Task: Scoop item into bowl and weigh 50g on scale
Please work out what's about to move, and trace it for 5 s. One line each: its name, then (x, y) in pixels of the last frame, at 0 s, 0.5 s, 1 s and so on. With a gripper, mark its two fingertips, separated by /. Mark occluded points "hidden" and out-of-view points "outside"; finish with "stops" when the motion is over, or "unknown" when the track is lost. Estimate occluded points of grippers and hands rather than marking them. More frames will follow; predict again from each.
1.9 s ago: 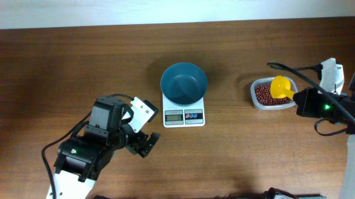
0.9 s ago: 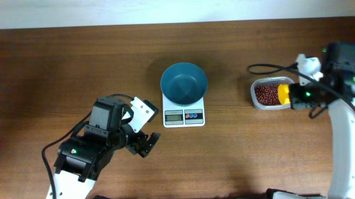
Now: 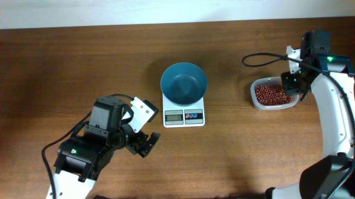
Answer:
yellow measuring scoop: hidden (289, 92) (280, 95) (278, 93) (276, 90) (273, 90) (272, 91) (271, 92) (269, 91) (265, 93) (262, 95)
clear plastic tub of red beans: (274, 93) (274, 93) (274, 93) (271, 93) (268, 90) (265, 88) (263, 89) (261, 90) stops
robot's right gripper: (294, 86)/(295, 86) (291, 88)/(291, 88) (278, 92)/(278, 92) (281, 94)/(281, 94) (277, 96)/(277, 96) (272, 96)/(272, 96) (277, 98)/(277, 98) (274, 98)/(274, 98) (279, 97)/(279, 98) (281, 99)/(281, 99) (277, 103)/(277, 103)

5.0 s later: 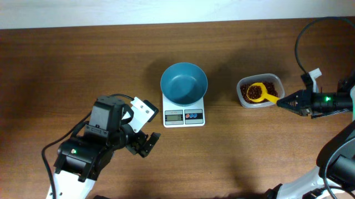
yellow measuring scoop: (262, 95) (271, 91) (270, 87) (243, 84) (219, 80) (203, 79) (195, 81) (193, 80) (194, 76) stops
robot's right gripper: (277, 103)/(277, 103) (286, 101)/(286, 101) (285, 99)/(285, 99) (262, 94)/(262, 94) (237, 87)/(237, 87) (220, 86)/(220, 86) (210, 85)/(210, 85) (210, 79)/(210, 79) (205, 81)/(205, 81) (205, 81)/(205, 81) (201, 83)/(201, 83)

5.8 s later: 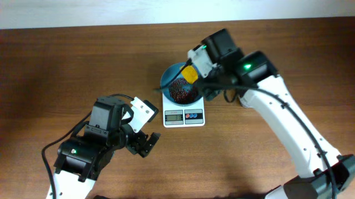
yellow measuring scoop: (192, 76) (239, 68) (271, 82) (280, 86) (277, 88) (268, 93) (252, 92) (249, 90) (249, 88) (248, 86) (252, 86)
clear plastic tub of red beans: (260, 91) (260, 91) (260, 91) (264, 90) (267, 90) (267, 91) (253, 89) (249, 88) (248, 88) stops
robot's right gripper: (204, 83)/(204, 83) (259, 71)/(259, 71) (280, 87)/(281, 87) (282, 89)/(282, 89) (277, 86)/(277, 86) (267, 96)/(267, 96) (246, 98)/(247, 97) (255, 93)/(255, 93) (258, 91)/(258, 91) (258, 90)/(258, 90) (264, 90)/(264, 90)

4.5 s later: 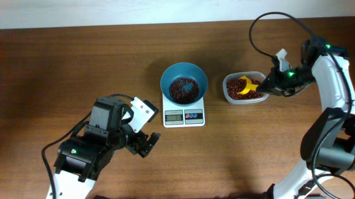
yellow measuring scoop: (248, 86) (252, 86) (252, 85) (243, 81) (229, 78) (210, 79) (196, 81) (196, 77) (197, 71) (196, 73) (202, 69)
robot's right gripper: (258, 90)/(258, 90) (264, 90)/(264, 90) (268, 91)/(268, 91) (265, 90)/(265, 90) (253, 85)/(253, 85) (226, 85)/(226, 85) (212, 84)/(212, 83) (206, 83)/(206, 82) (210, 75)/(210, 75) (208, 77)/(208, 77) (206, 80)/(206, 80)

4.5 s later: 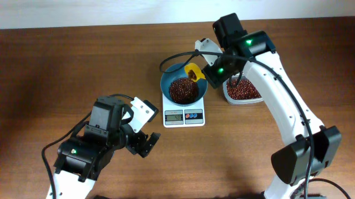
yellow measuring scoop: (196, 73) (202, 69) (208, 65) (220, 66) (250, 78) (258, 78) (246, 76) (229, 65) (211, 54) (202, 62) (195, 70)
robot's right gripper: (208, 77)/(208, 77) (206, 80)/(206, 80) (215, 74)/(215, 74) (241, 70)/(241, 70) (267, 86)/(267, 86) (264, 81)/(264, 81) (261, 84)/(261, 83) (253, 60)/(254, 60) (220, 61)/(220, 61) (207, 71)/(207, 71) (206, 72)/(206, 72)

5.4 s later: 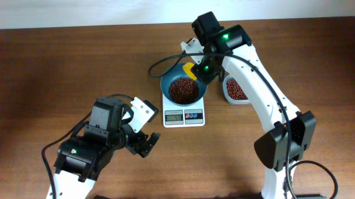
yellow measuring scoop: (192, 71) (189, 70) (189, 72) (185, 78) (182, 83) (178, 89) (181, 88) (192, 79) (211, 68) (243, 75) hidden
robot's right gripper: (203, 74)/(203, 74) (201, 76)/(201, 76) (201, 77)/(201, 77) (197, 83)/(197, 83) (193, 87)/(193, 87) (192, 90)/(193, 90) (192, 91)/(192, 91) (202, 82)/(202, 82) (228, 73)/(228, 73) (256, 79)/(256, 79) (270, 80)/(270, 80)

